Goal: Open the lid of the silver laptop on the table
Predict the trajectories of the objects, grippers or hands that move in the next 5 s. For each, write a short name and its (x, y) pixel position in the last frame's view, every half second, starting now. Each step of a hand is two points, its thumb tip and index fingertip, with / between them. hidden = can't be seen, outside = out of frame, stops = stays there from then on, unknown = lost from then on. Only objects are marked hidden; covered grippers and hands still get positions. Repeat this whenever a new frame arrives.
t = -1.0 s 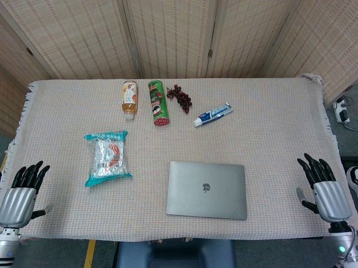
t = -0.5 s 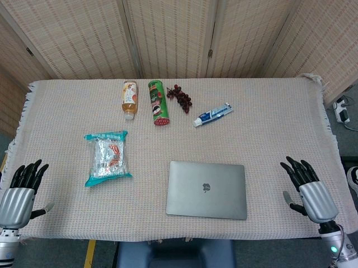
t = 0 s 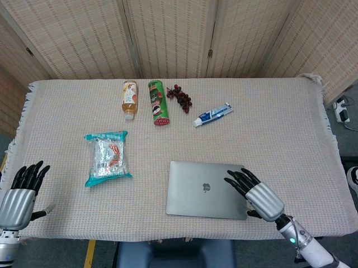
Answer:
silver laptop: (206, 190) (206, 190) (206, 190) (206, 188) (206, 182) (205, 174) (204, 169) (204, 167) stops
left robot hand: (55, 205)/(50, 166) (55, 205)/(51, 166) (56, 205)/(52, 167) (55, 206)/(51, 167) (61, 205)/(58, 167) (80, 207)/(82, 172) (115, 212)/(125, 190) (148, 206)/(162, 188) (164, 201)/(180, 183) (169, 200)/(185, 184) (171, 201)/(186, 184)
right robot hand: (241, 208)/(224, 179) (214, 220)/(194, 195) (207, 221)/(185, 197) (204, 217)/(184, 193) (204, 210)/(185, 189) (201, 199)/(183, 179) (199, 188)/(182, 168) (198, 183)/(181, 163) (198, 182)/(180, 162) (198, 183)/(181, 164) (200, 184)/(184, 164)

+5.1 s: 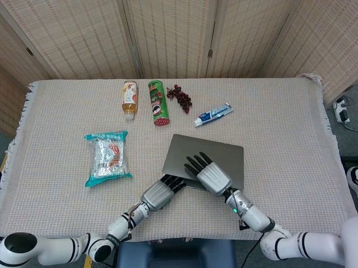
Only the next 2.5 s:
silver laptop: (204, 165) (206, 165) (206, 164) (206, 155) (206, 150) (206, 150)
right robot hand: (200, 184)/(185, 164) (211, 166)/(195, 143) (219, 143)/(207, 122) (226, 126)/(216, 103) (232, 116)/(223, 94) (232, 118)/(223, 95)

